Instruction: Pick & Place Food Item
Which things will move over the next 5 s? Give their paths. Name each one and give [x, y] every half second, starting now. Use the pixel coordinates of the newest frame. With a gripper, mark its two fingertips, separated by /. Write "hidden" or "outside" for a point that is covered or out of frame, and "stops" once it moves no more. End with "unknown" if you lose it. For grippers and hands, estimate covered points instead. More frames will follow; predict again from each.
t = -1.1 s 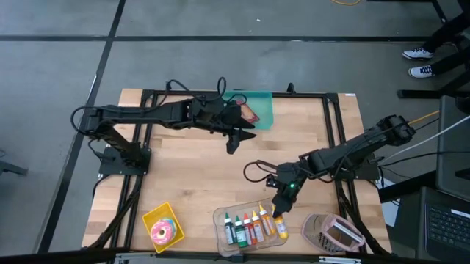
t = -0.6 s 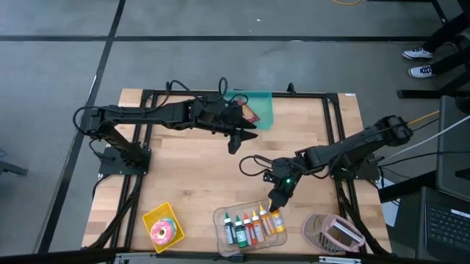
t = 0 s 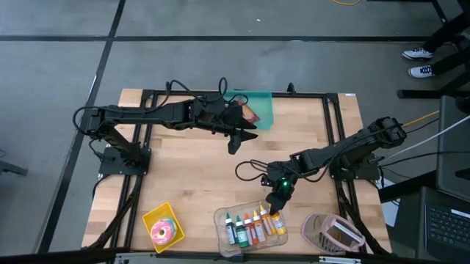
robot's left gripper: [257, 128]/[258, 136] [256, 128]/[258, 136] [252, 114]/[255, 121] [241, 78]/[242, 87] [194, 70]/[192, 80] [169, 77]/[163, 86] [170, 112]/[164, 123] [180, 131]/[176, 140] [185, 138]/[182, 145] [189, 141]/[187, 148] [191, 134]/[193, 141]
robot's right gripper: [271, 216]/[272, 213] [269, 217]/[272, 212] [257, 209]/[258, 205] [244, 166]/[239, 159] [294, 137]/[285, 128] [318, 147]/[304, 139] [356, 169]/[340, 157] [353, 174]/[340, 162] [337, 175]/[326, 165] [317, 181]/[307, 172] [305, 179]/[299, 168]

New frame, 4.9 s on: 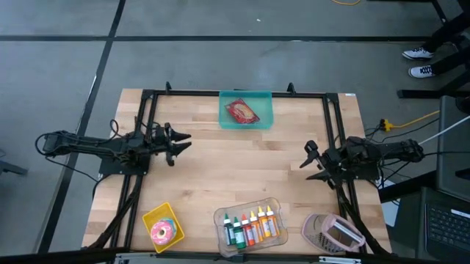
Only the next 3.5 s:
robot's left gripper: [192, 137]/[193, 144] [187, 133]/[191, 139] [192, 148]/[193, 154] [192, 148]/[192, 155] [186, 141]/[185, 148] stops
robot's right gripper: [307, 179]/[300, 169] [298, 176]/[293, 165] [293, 170]/[290, 159] [293, 170]/[290, 159] [298, 167]/[295, 155] stops

